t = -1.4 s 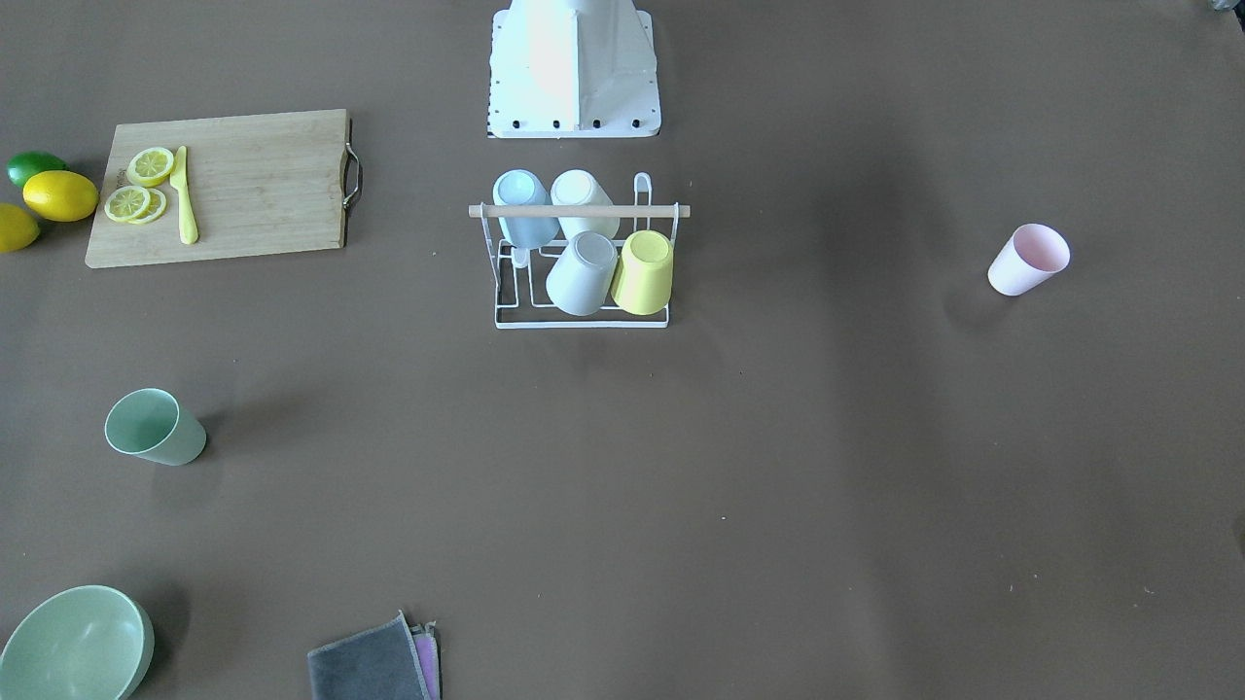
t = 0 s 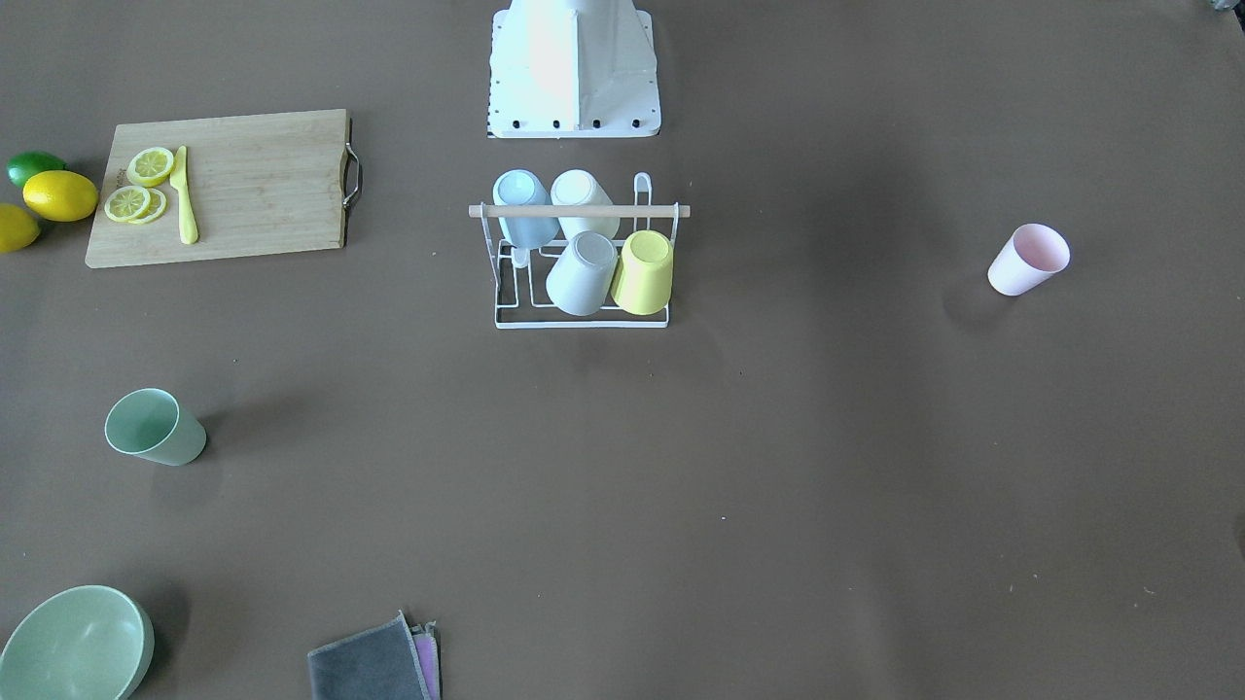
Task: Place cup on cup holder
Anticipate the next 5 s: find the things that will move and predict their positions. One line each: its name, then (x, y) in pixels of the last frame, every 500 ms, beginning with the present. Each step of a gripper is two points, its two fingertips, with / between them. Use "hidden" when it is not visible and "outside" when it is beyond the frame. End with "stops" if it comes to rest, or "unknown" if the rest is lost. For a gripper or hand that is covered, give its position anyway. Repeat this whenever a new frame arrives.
robot's left gripper: outside outside outside outside outside/(1222, 269) outside/(1143, 285) outside/(1143, 290) (1192, 332)/(1098, 292) (1091, 325)/(1032, 282) (1062, 305)/(1025, 256) (1049, 307)/(1039, 246)
robot's right gripper: outside outside outside outside (14, 393)/outside (116, 404)/(17, 433) (124, 413)/(27, 450) (157, 424)/(69, 468) (163, 416)/(83, 470) (190, 415)/(116, 473) (195, 407)/(130, 468)

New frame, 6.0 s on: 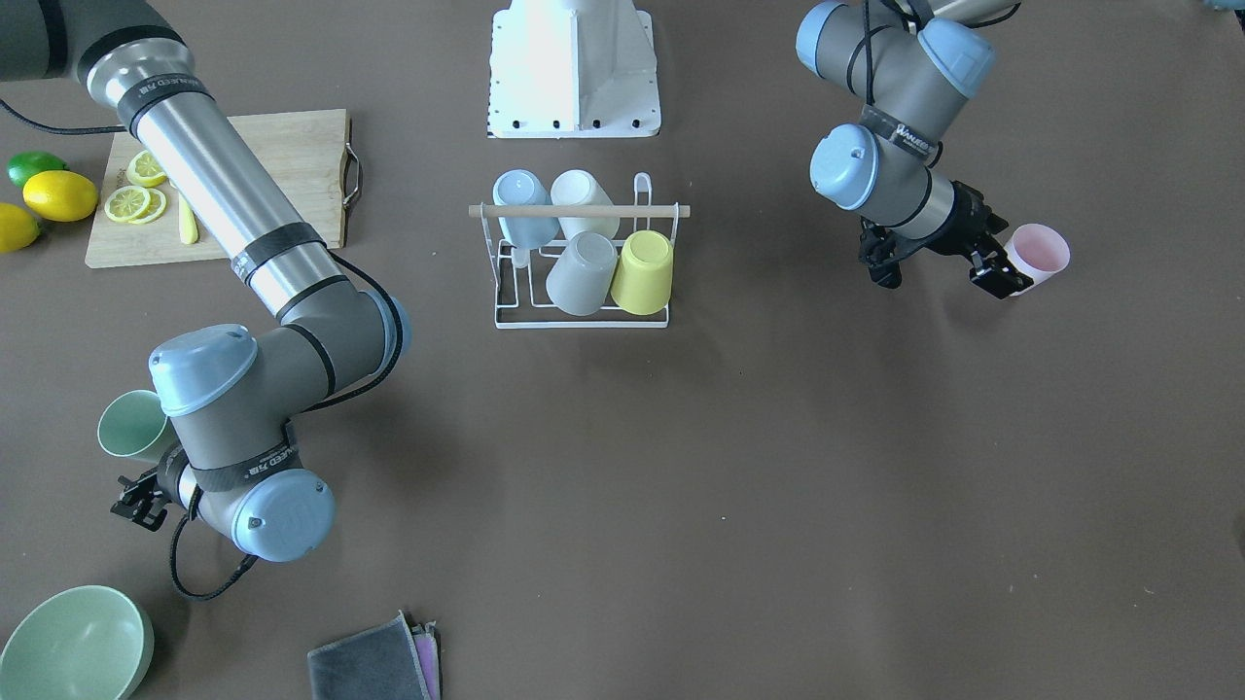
mint green cup: (148, 430) (144, 431) (145, 430) (149, 427) (151, 426) (155, 423) (158, 420) (136, 404) (98, 441) (58, 483) (48, 503)
pink cup: (1029, 259) (1029, 259) (1029, 259) (1029, 259) (1031, 259) (1034, 261) (1037, 264) (1042, 268) (1047, 268) (1053, 267) (1072, 272)
robot's left gripper: (1025, 283)/(1003, 230) (1009, 281)/(987, 229) (1001, 274)/(985, 223) (998, 270)/(987, 218) (1001, 271)/(994, 217) (1014, 282)/(1008, 227) (1030, 301)/(1024, 247) (1040, 306)/(1033, 251) (1049, 307)/(1041, 253) (1062, 306)/(1054, 251) (1070, 296)/(1067, 253)
robot's right gripper: (187, 414)/(132, 477) (178, 413)/(125, 478) (184, 409)/(134, 474) (181, 402)/(134, 469) (184, 398)/(139, 463) (187, 396)/(146, 457) (187, 396)/(155, 445) (174, 380)/(139, 432) (145, 417)/(103, 468) (86, 460)/(43, 511) (39, 468)/outside

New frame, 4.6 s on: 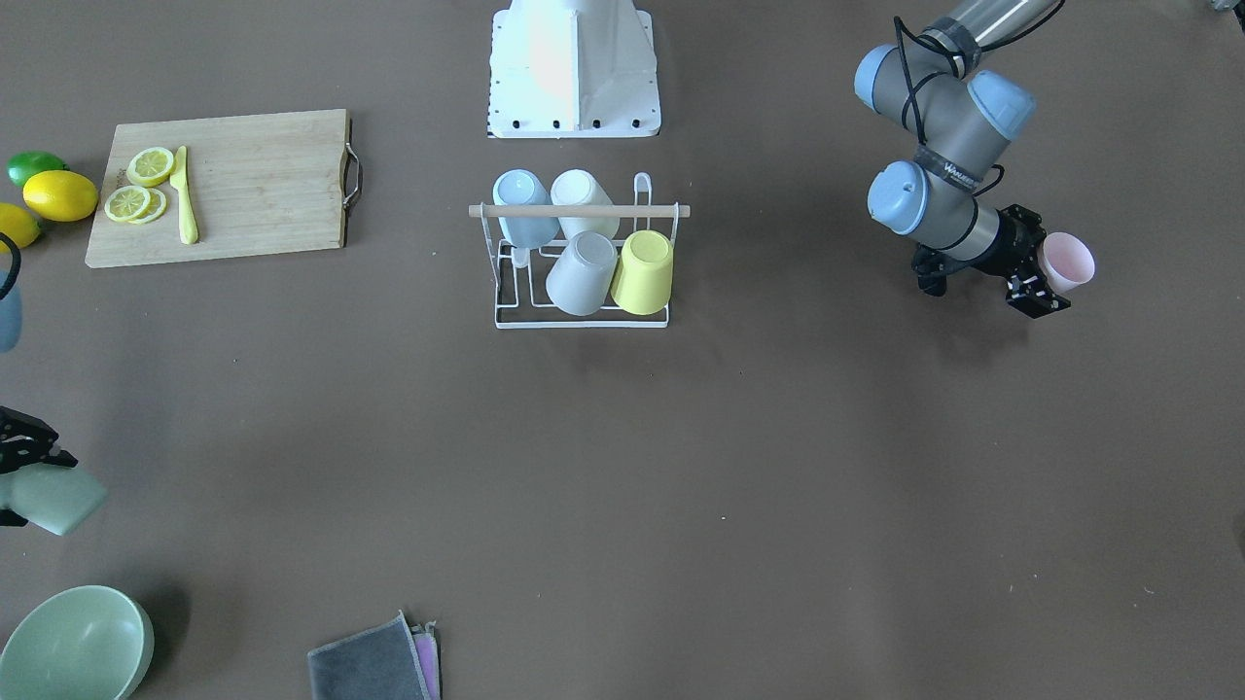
mint green cup: (47, 496) (48, 506) (50, 515) (145, 505) (261, 490) (335, 432) (419, 347) (490, 274) (502, 264) (513, 253) (517, 253)
pink cup: (1054, 266) (1079, 274) (1104, 282) (1125, 282) (1144, 280) (1141, 305) (1088, 326) (1024, 327) (901, 224) (778, 122) (720, 124)
robot's left gripper: (1064, 303)/(1057, 249) (1074, 296)/(1071, 255) (1124, 311)/(1116, 266) (1144, 304)/(1120, 263) (1187, 306)/(1145, 268) (1203, 342)/(1136, 314) (1125, 404)/(1065, 373) (1056, 376)/(1001, 342) (917, 281)/(876, 239) (765, 163)/(744, 116) (690, 146)/(675, 98)
robot's right gripper: (71, 462)/(28, 515) (32, 469)/outside (59, 479)/(9, 545) (191, 478)/(142, 543) (294, 461)/(251, 522) (366, 413)/(327, 476) (459, 334)/(428, 396) (514, 242)/(486, 301) (528, 234)/(498, 285) (532, 228)/(501, 276) (541, 228)/(511, 273)

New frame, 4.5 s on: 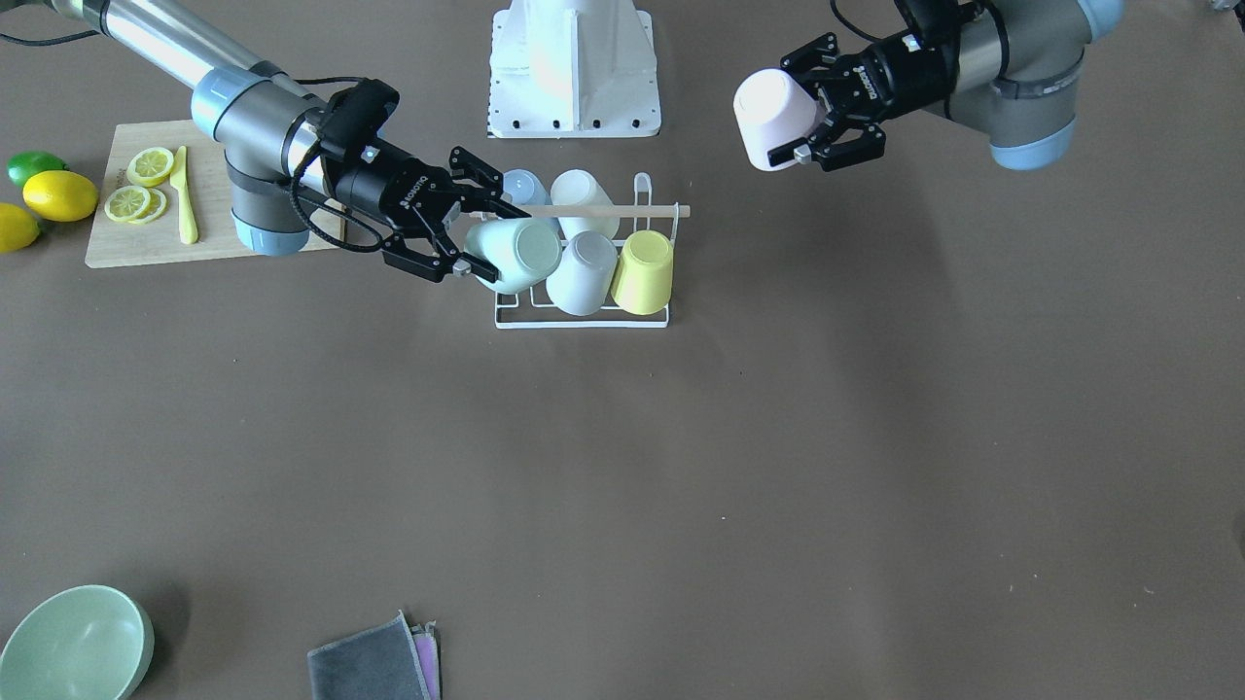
mint green cup: (514, 253) (517, 253) (519, 254) (519, 263) (519, 273) stops
pink cup: (776, 121) (719, 124) (666, 127) (657, 136) (647, 145) (638, 154) (640, 163) (641, 175) (643, 190) (644, 200) (644, 200)
robot's left gripper: (763, 162)/(743, 115) (689, 147)/(674, 99) (648, 165)/(636, 117) (630, 185)/(619, 139) (624, 193)/(613, 148) (620, 188)/(610, 142) (621, 186)/(611, 139) (627, 191)/(614, 129) (631, 187)/(615, 120) (717, 259)/(672, 194) (896, 353)/(822, 315)
robot's right gripper: (532, 228)/(501, 276) (541, 228)/(511, 273) (539, 230)/(509, 275) (537, 229)/(508, 274) (527, 226)/(492, 277) (500, 216)/(458, 276) (404, 253)/(365, 319) (223, 298)/(178, 372) (46, 365)/outside outside outside

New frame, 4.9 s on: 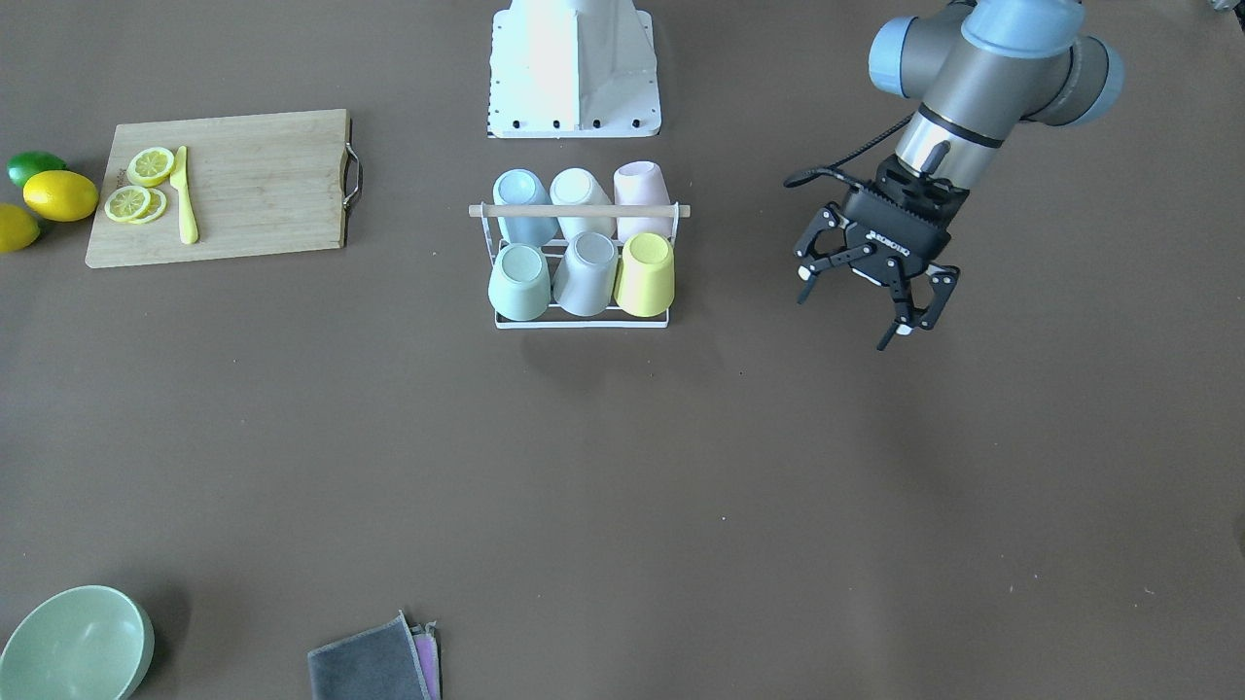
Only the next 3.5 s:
robot's left gripper: (868, 346)/(797, 303) (1041, 357)/(959, 346) (1194, 278)/(1129, 288) outside/(1220, 205) outside outside outside outside

